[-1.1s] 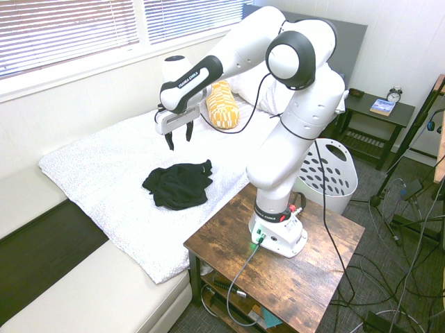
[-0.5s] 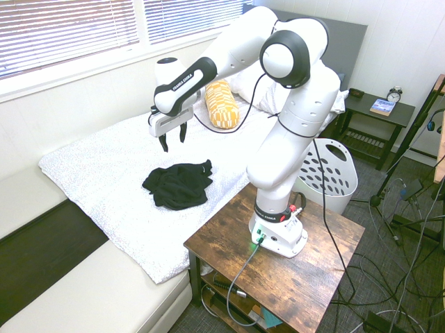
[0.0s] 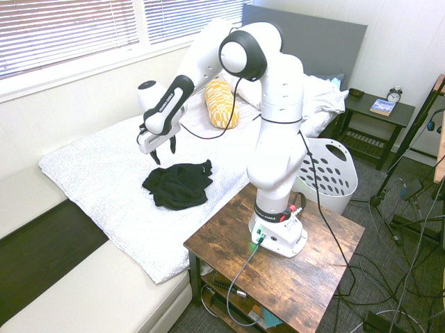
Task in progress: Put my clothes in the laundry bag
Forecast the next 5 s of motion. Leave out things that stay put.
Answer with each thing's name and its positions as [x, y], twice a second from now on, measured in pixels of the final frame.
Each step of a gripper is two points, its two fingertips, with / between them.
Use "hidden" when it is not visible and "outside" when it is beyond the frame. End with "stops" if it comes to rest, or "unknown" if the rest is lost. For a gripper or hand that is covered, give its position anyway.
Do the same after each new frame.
black garment: [179, 185] [179, 185] [179, 185] [179, 186] [180, 186] [182, 185] [183, 184] [185, 175] [187, 161] [195, 145] [228, 119]
robot gripper: [159, 164]/[174, 153] [155, 181]/[167, 169] [154, 194]/[165, 180] [158, 199]/[168, 184] [163, 201]/[171, 187] [168, 195]/[172, 188] [173, 190]/[174, 187] [174, 169]/[176, 167] [174, 137]/[176, 135] [181, 104]/[183, 102] [218, 63]/[221, 61]

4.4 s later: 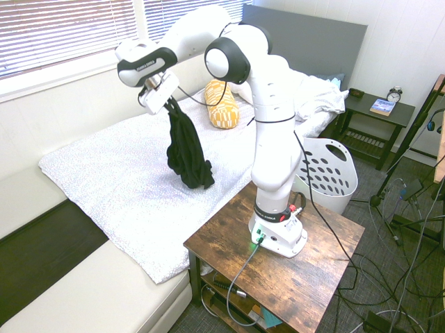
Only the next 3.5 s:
black garment: [188, 150] [222, 124] [256, 99] [294, 97] [322, 107] [331, 130] [321, 154] hidden
robot gripper: [173, 112]/[176, 110] [211, 71]/[213, 69] [248, 31]/[251, 29] [289, 33]/[291, 31] [318, 47]/[321, 45] [330, 74]/[332, 72] [317, 110]/[322, 106] [294, 114]/[310, 106]

